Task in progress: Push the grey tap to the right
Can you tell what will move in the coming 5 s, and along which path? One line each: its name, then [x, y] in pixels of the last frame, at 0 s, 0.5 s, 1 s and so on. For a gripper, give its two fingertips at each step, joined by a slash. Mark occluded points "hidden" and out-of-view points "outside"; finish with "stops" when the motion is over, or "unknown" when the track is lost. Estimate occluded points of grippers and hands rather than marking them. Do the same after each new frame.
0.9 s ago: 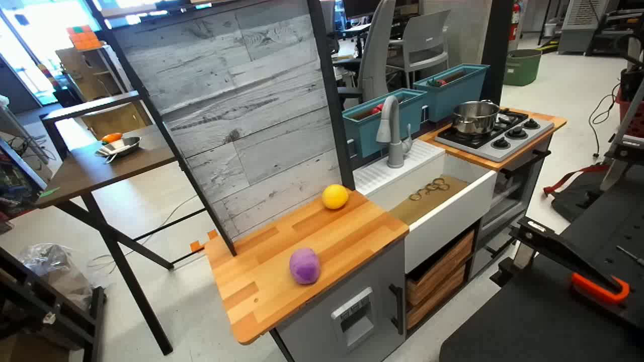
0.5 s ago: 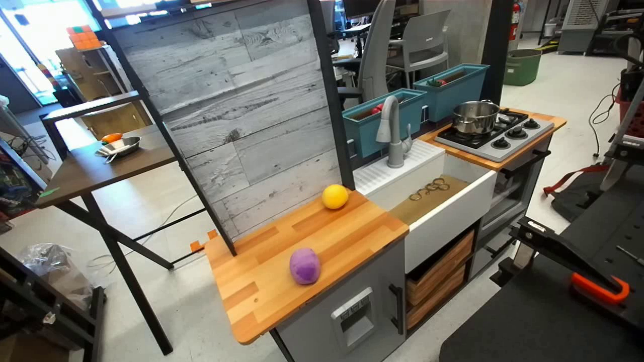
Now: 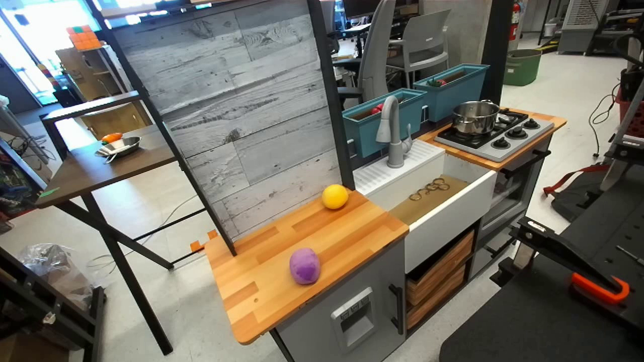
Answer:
grey tap: [392, 134] [392, 134] [392, 134] [392, 134] [392, 134] [392, 134] [393, 134] [396, 134] [400, 133] [404, 133] [406, 133]
gripper: outside outside/[560, 21] [525, 67]/[474, 89] [474, 80]/[427, 89] [432, 151]/[392, 151] [405, 139]/[370, 135] [411, 125]/[379, 123] [407, 127]/[390, 126] [419, 127]/[409, 128] [433, 121]/[423, 123] [440, 117]/[421, 124]

